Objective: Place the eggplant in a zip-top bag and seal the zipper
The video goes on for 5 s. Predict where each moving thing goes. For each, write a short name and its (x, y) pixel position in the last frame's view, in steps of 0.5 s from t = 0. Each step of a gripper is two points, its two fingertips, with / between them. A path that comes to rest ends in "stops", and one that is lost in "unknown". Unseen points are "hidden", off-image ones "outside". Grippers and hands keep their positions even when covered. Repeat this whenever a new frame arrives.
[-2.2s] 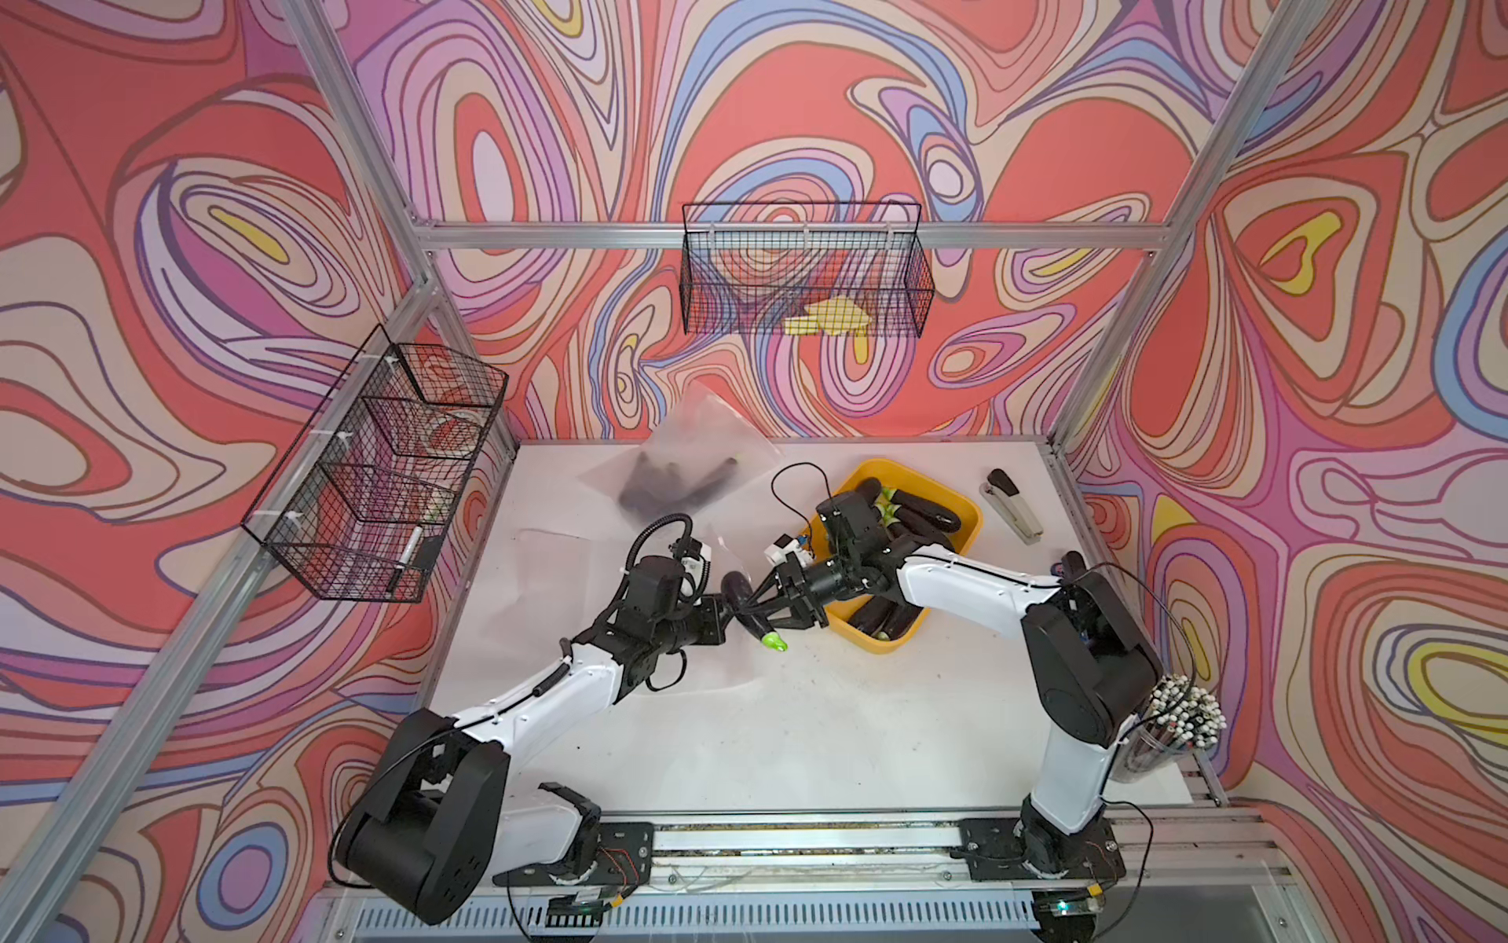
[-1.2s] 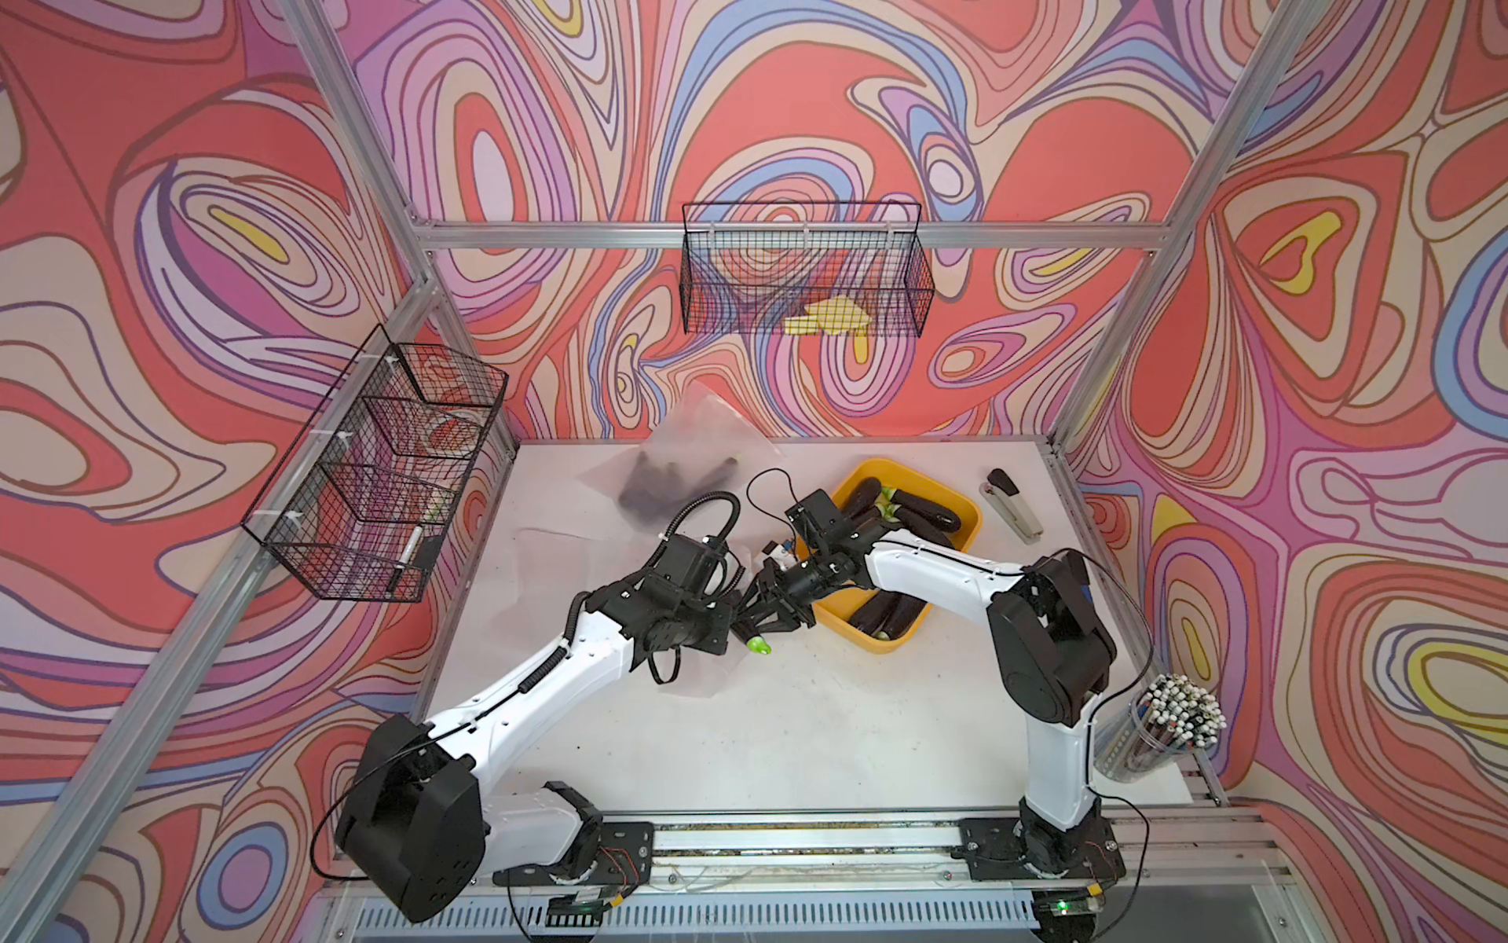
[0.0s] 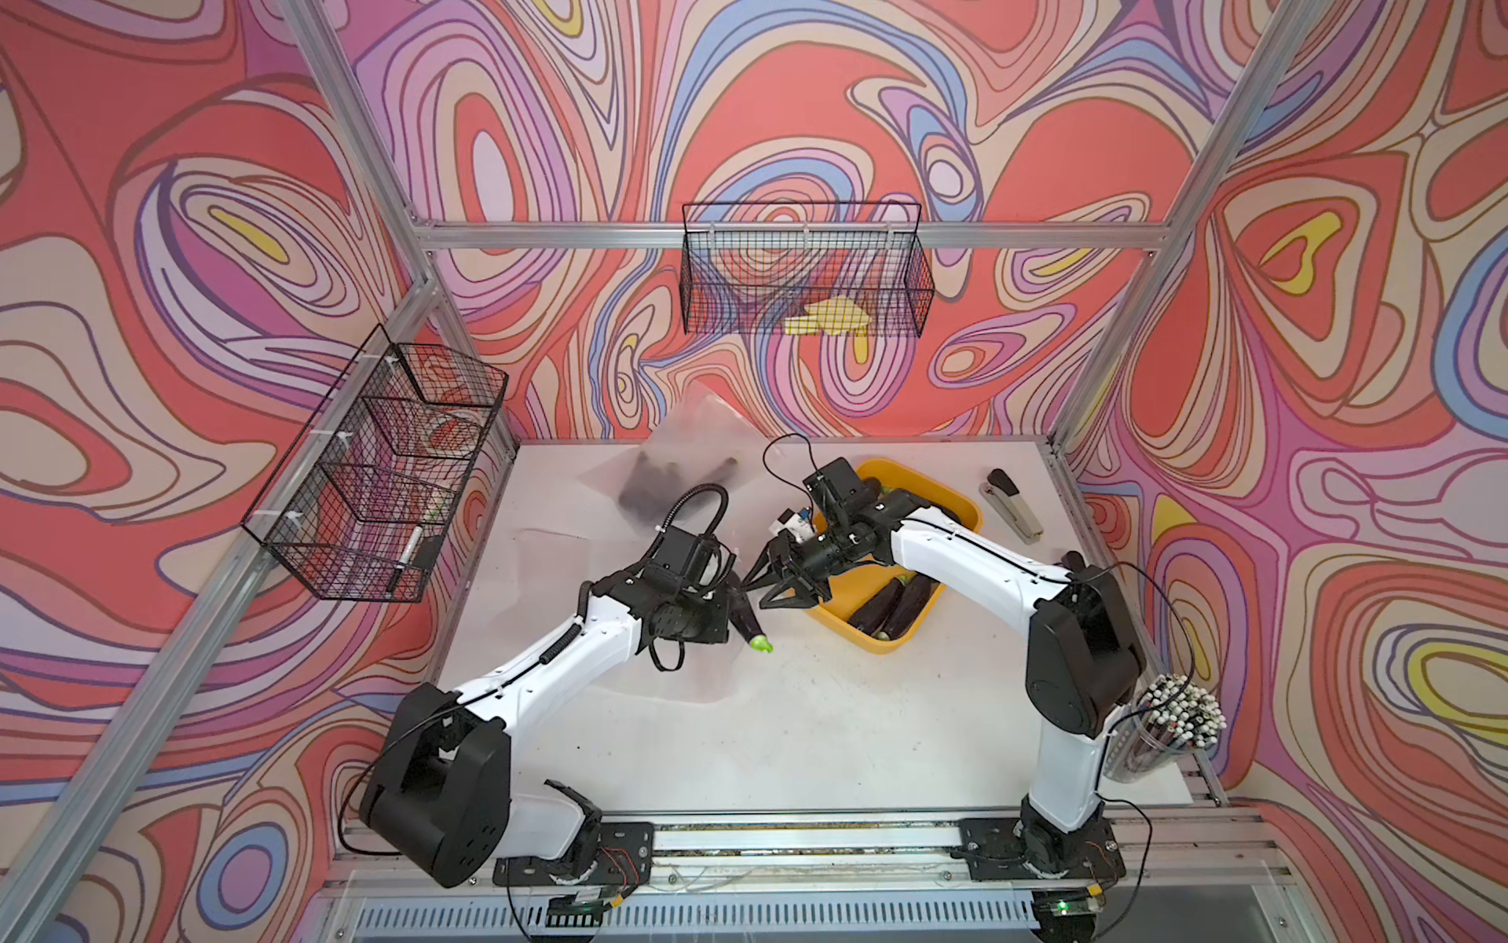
clear zip-top bag: (669, 629) (667, 627) (667, 622) (667, 622) (667, 622) (667, 622) (664, 621) (665, 623) (700, 632) (690, 634) (638, 608)
purple eggplant with green stem: (747, 618) (735, 608) (733, 596) (729, 593) (722, 590) (726, 591) (724, 599) (727, 602) (752, 601) (740, 599) (624, 618)
robot's left gripper: (724, 624)/(725, 624) (720, 623)/(721, 623) (723, 615)/(724, 615) (723, 618)/(724, 618) (726, 612)/(727, 611) (723, 615)/(723, 615) (710, 603)/(711, 603) (706, 599)/(707, 599) (738, 594)/(739, 594) (690, 612)/(691, 612) (628, 566)/(629, 566)
robot's right gripper: (742, 588)/(760, 604) (765, 589)/(783, 597) (765, 650)/(782, 630) (737, 613)/(754, 593) (724, 610)/(742, 584) (728, 586)/(736, 577) (720, 572)/(728, 569) (703, 594)/(732, 583) (754, 549)/(800, 543) (779, 511)/(821, 508) (802, 508)/(835, 513)

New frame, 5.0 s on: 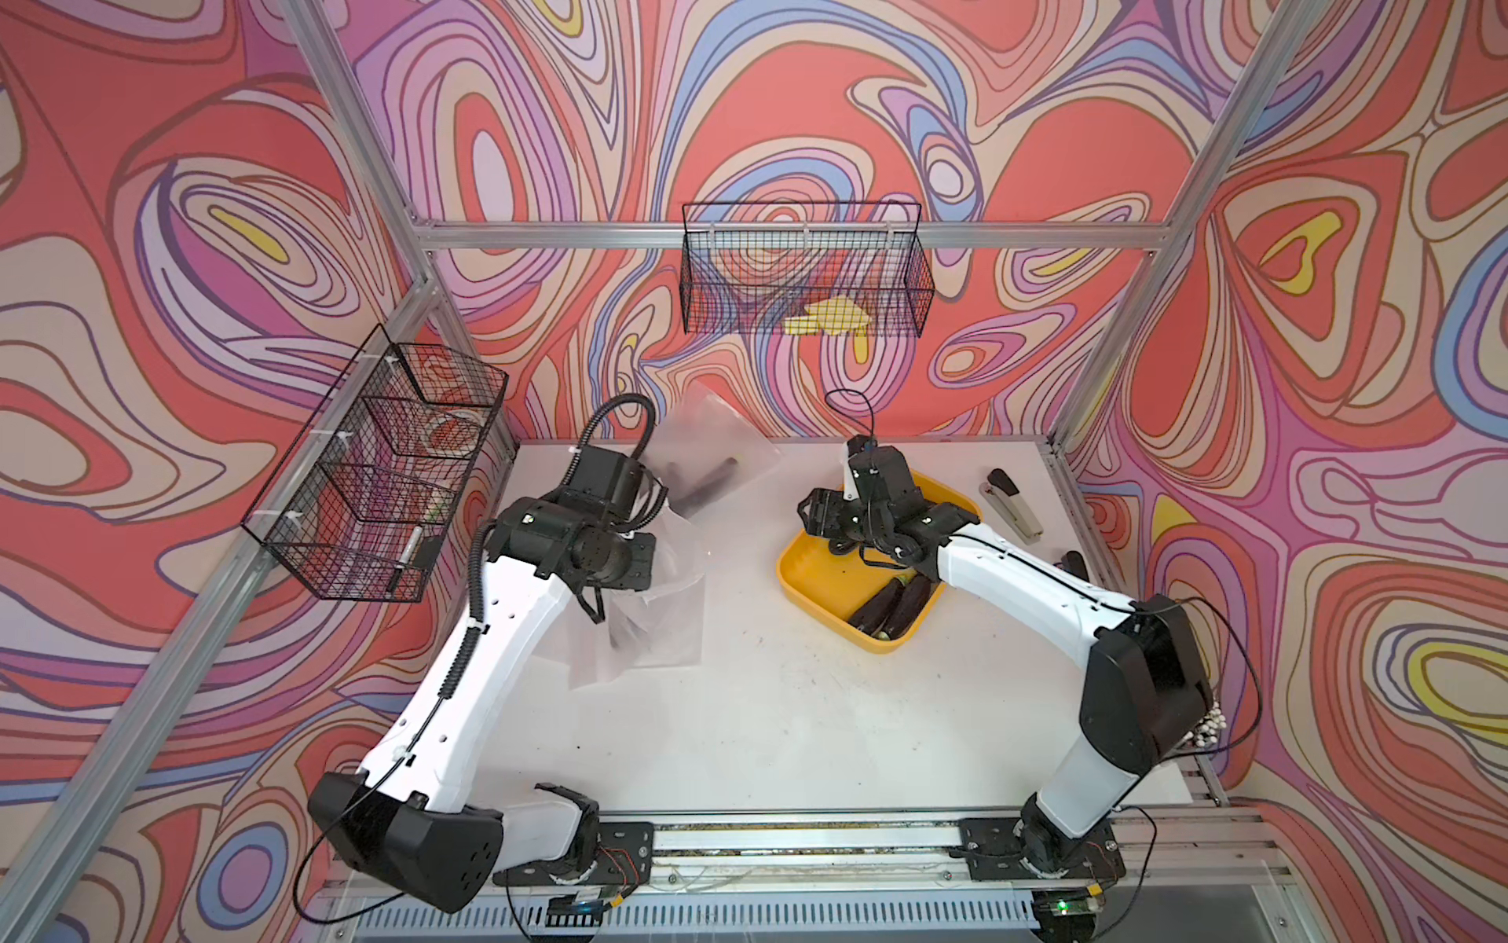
clear zip-top bag: (638, 608) (652, 633) (657, 644) (660, 644) (668, 646) (677, 650) (677, 651) (660, 653) stops
purple eggplant with green stem: (624, 618) (656, 643) (670, 653) (676, 653) (686, 653) (696, 657) (694, 660) (676, 665) stops
purple eggplant with green stem: (853, 530) (853, 530) (852, 530) (829, 538) (774, 555) (750, 583) (741, 600) (723, 617) stops
robot's left gripper: (628, 566)/(629, 566) (702, 620)/(703, 620) (715, 623)/(715, 624) (717, 622)/(718, 622) (729, 619)/(730, 619) (739, 609)/(740, 609) (723, 607)/(724, 607) stops
robot's right gripper: (802, 508)/(835, 513) (828, 512)/(870, 527) (846, 515)/(871, 531) (852, 524)/(867, 535) (767, 524)/(784, 529) (740, 567)/(761, 568) (756, 570)/(782, 571) (841, 513)/(876, 528) (848, 508)/(869, 524) (846, 504)/(856, 513) (858, 492)/(868, 499)

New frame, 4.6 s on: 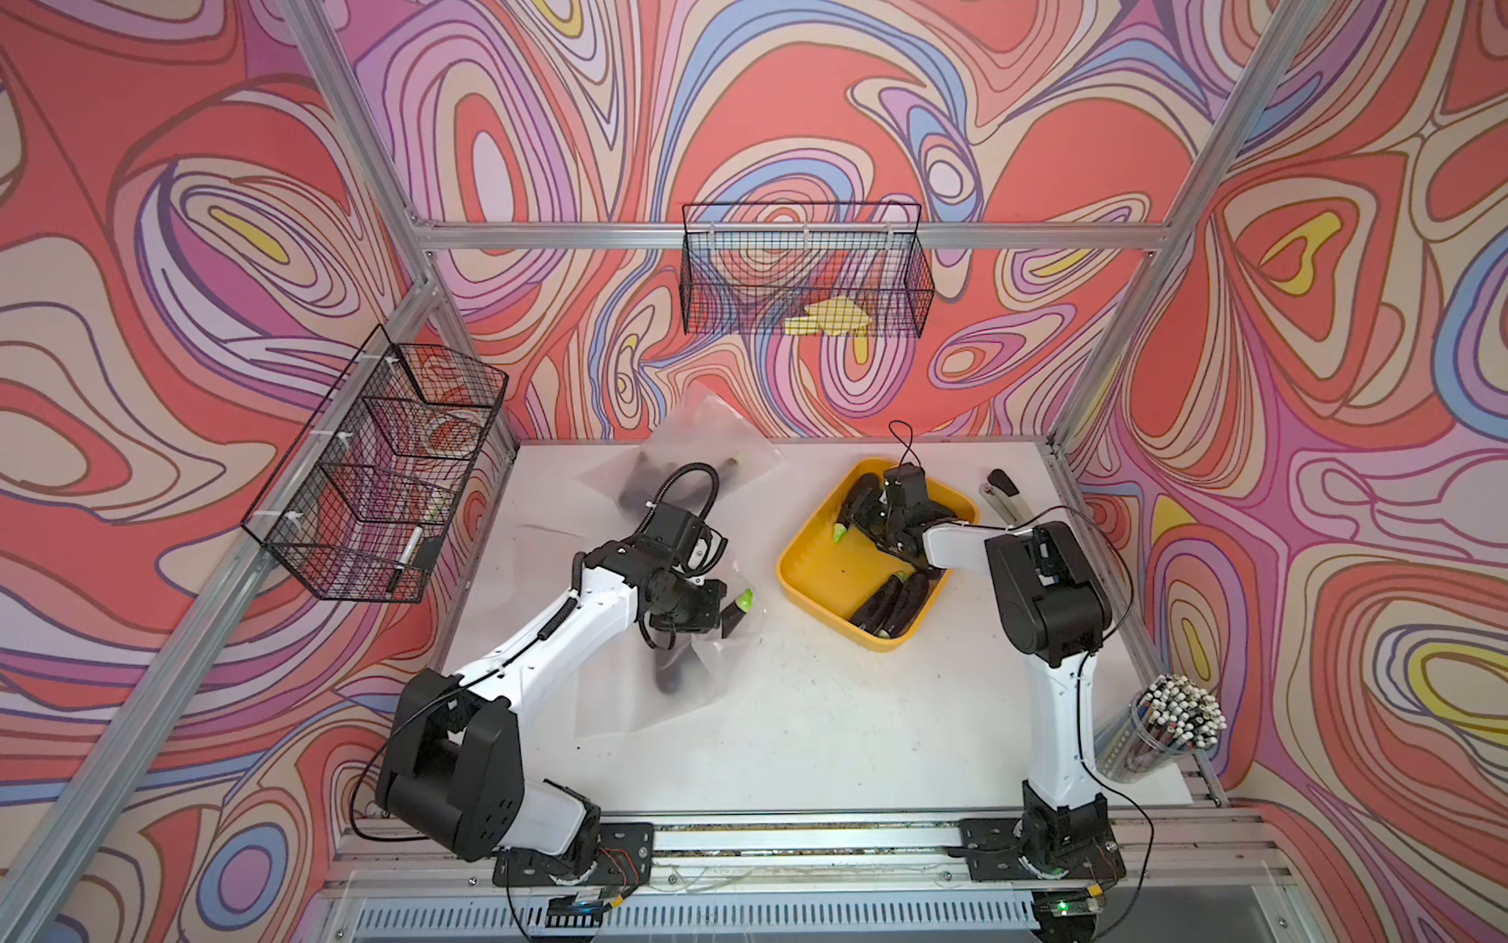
purple eggplant with green stem: (669, 665) (672, 662) (683, 660) (686, 658) (676, 654) (666, 650) (654, 650) (640, 653) stops
purple eggplant with green stem: (726, 620) (728, 618) (712, 632) (707, 637) (696, 640) (685, 644) (674, 646) stops
purple eggplant with green stem: (855, 502) (855, 486) (754, 566) (756, 554) (747, 576) (737, 597) (725, 609) stops
robot's left gripper: (717, 620)/(718, 620) (723, 616)/(723, 616) (729, 606)/(730, 605) (734, 604)/(734, 604) (725, 589)/(726, 589) (719, 592)/(719, 592) (708, 600)/(708, 600) stops
robot's right gripper: (846, 504)/(855, 513) (841, 492)/(852, 499) (743, 581)/(756, 583) (745, 564)/(759, 565) (723, 595)/(745, 592) (724, 596)/(755, 588) (752, 580)/(772, 575) (858, 563)/(883, 573) (858, 600)/(884, 613) (851, 578)/(878, 592) (866, 564)/(880, 571)

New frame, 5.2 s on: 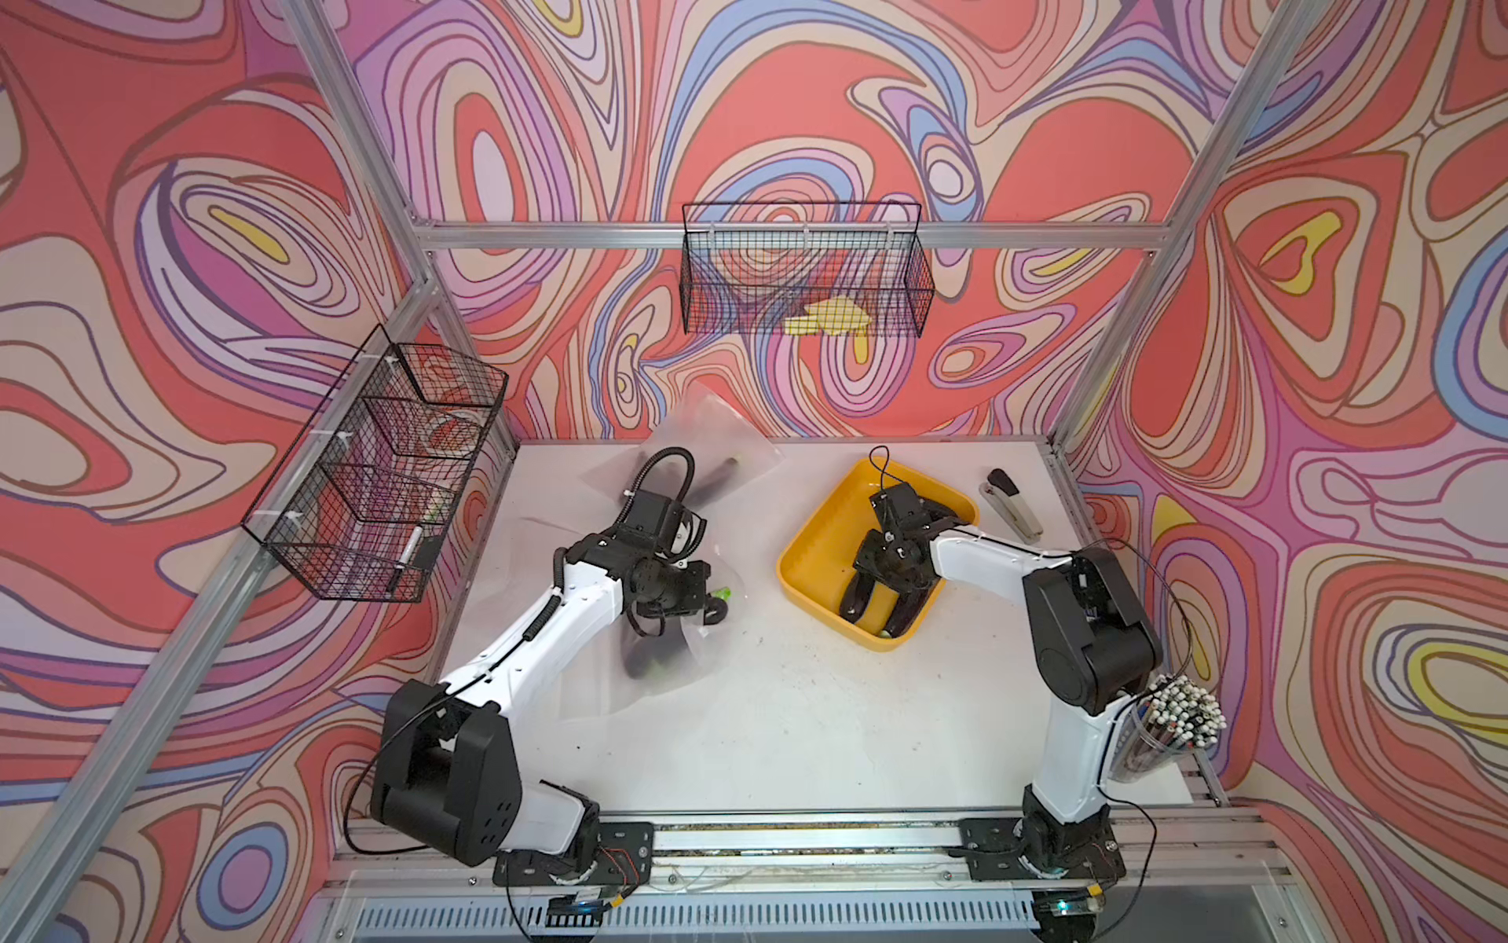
purple eggplant with green stem: (714, 611) (716, 611) (708, 620) (695, 635) (681, 651) (672, 659) (662, 667) (649, 672) stops
purple eggplant with green stem: (860, 589) (865, 561) (836, 555) (783, 565) (730, 575) (726, 580) (721, 585) (725, 593) (728, 599) (721, 603) (701, 612)
robot's right gripper: (859, 562)/(880, 574) (863, 564)/(875, 571) (786, 490)/(798, 495) (736, 519)/(749, 522) (725, 557)/(737, 560) (710, 574)/(723, 577) (714, 554)/(739, 558) (729, 544)/(748, 546) (736, 578)/(753, 580) (740, 579)/(754, 581) (726, 603)/(736, 606)

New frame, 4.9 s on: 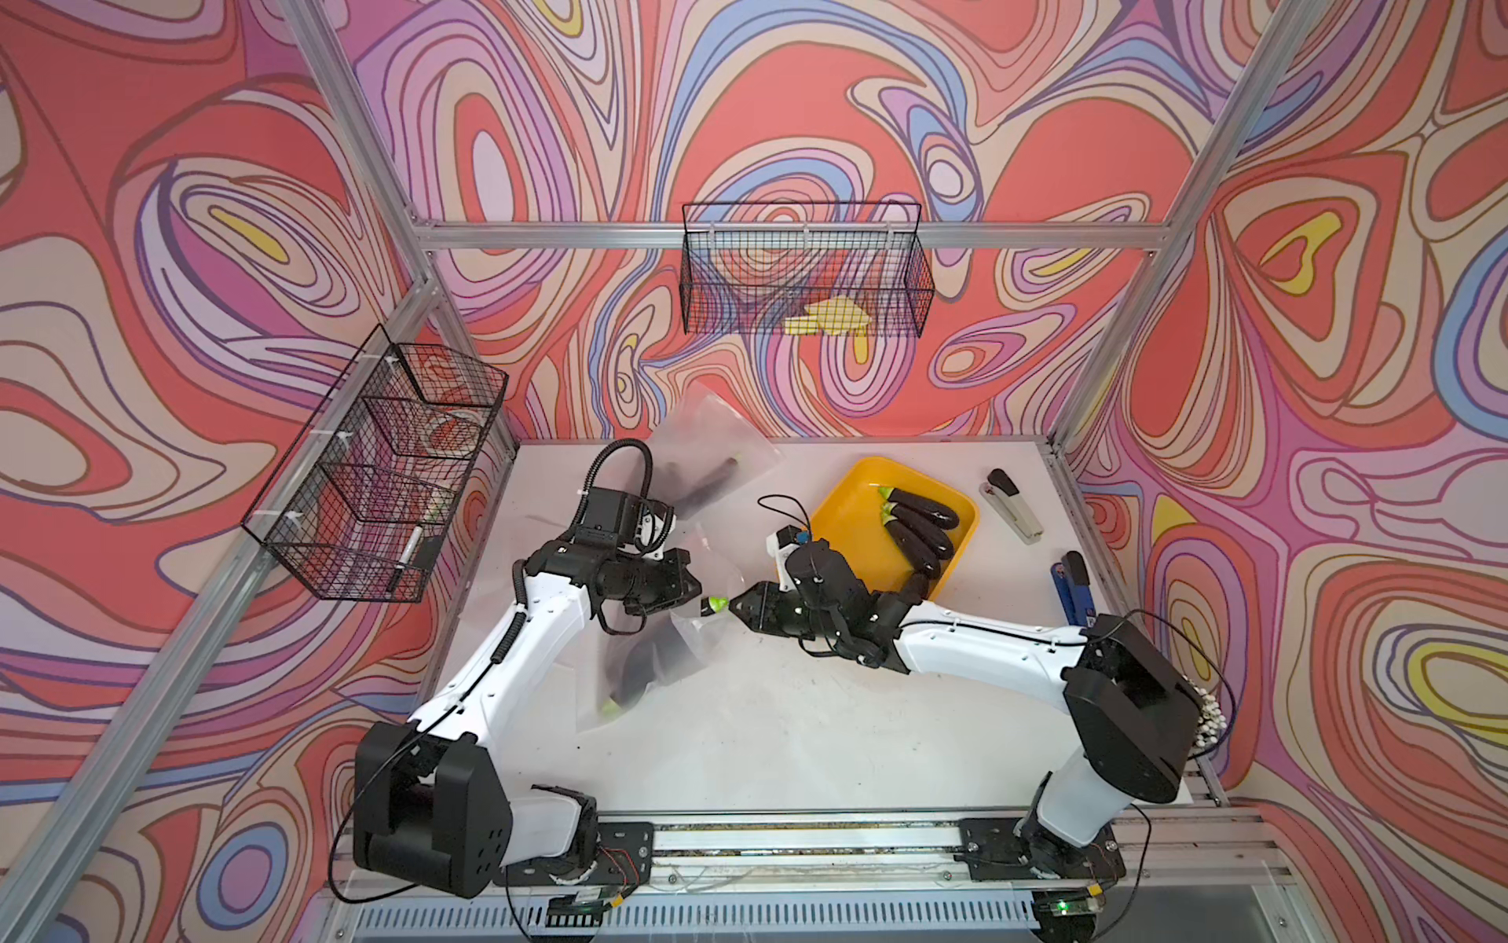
clear zip-top bag: (653, 637) (655, 637) (655, 637) (657, 634) (669, 609) (679, 590) (683, 592) (687, 593) (693, 591) (693, 593) (691, 604)
purple eggplant with green stem: (629, 665) (632, 665) (632, 665) (634, 660) (644, 638) (654, 620) (658, 620) (663, 620) (668, 617) (667, 615) (656, 624)
purple eggplant with green stem: (648, 660) (650, 660) (650, 660) (650, 658) (662, 639) (672, 625) stops
purple eggplant with green stem: (638, 677) (641, 677) (641, 677) (643, 674) (656, 657) (668, 643) (672, 643) (677, 642) (682, 638) (680, 642) (672, 652)
robot's left gripper: (701, 590)/(702, 590) (707, 591)/(708, 591) (708, 590)/(708, 590) (702, 585)/(728, 582) (654, 511)/(689, 516) (666, 472)/(689, 488) (692, 482)/(706, 508) (701, 479)/(712, 509) (704, 487)/(706, 525) stops
robot's right gripper: (730, 605)/(740, 607) (743, 580)/(758, 584) (733, 568)/(750, 569) (730, 565)/(730, 565) (735, 534)/(735, 534) (732, 540)/(732, 540) (734, 529)/(734, 528) (736, 540)/(736, 540) (738, 538)/(738, 537) (735, 540)/(735, 540) (728, 557)/(728, 557)

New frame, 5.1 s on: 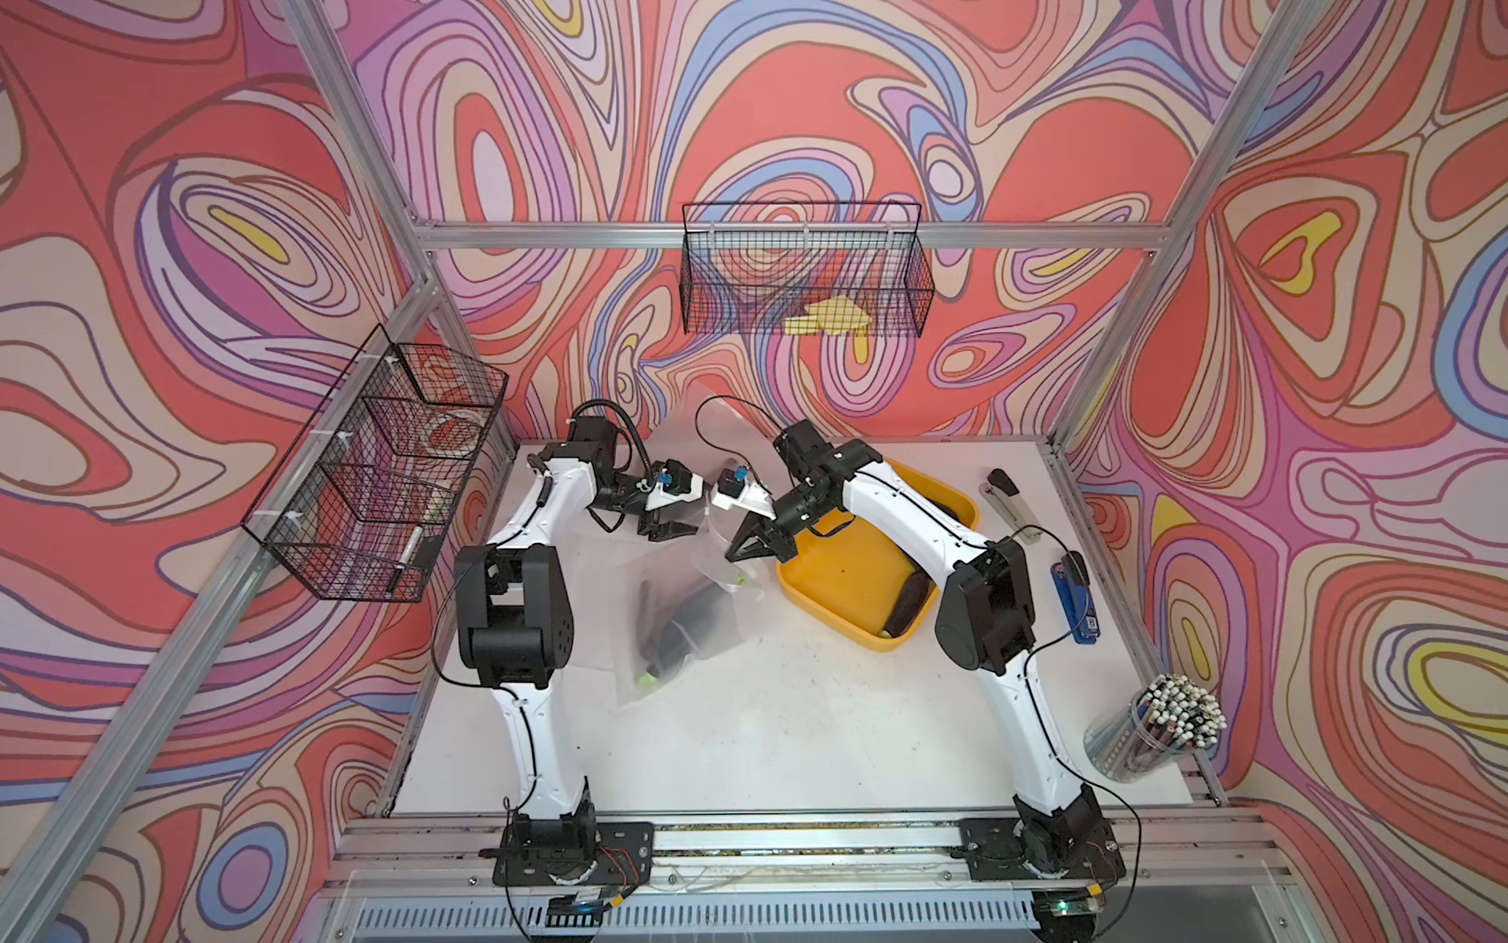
purple eggplant with green stem: (669, 655) (681, 648) stops
purple eggplant with green stem: (709, 606) (705, 601) (708, 595) (713, 592) (720, 590) (721, 589) (721, 589) (719, 588) (713, 582) stops
robot's left gripper: (712, 489)/(709, 530) (716, 517)/(712, 543) (717, 527)/(717, 529) (720, 523)/(720, 524) (728, 514)/(728, 515) (728, 516)/(728, 517) (728, 518)/(728, 519) (723, 513)/(723, 514) (706, 499)/(706, 499) (698, 495)/(698, 496) (696, 493)/(696, 494)
robot's right gripper: (729, 558)/(729, 558) (743, 552)/(743, 552) (744, 539)/(744, 539) (753, 511)/(758, 490) (719, 513)/(723, 496) (719, 512)/(721, 504) (720, 512)/(720, 510) (730, 515)/(731, 514) (769, 536)/(770, 535) (791, 554)/(792, 553) (803, 557)/(804, 556)

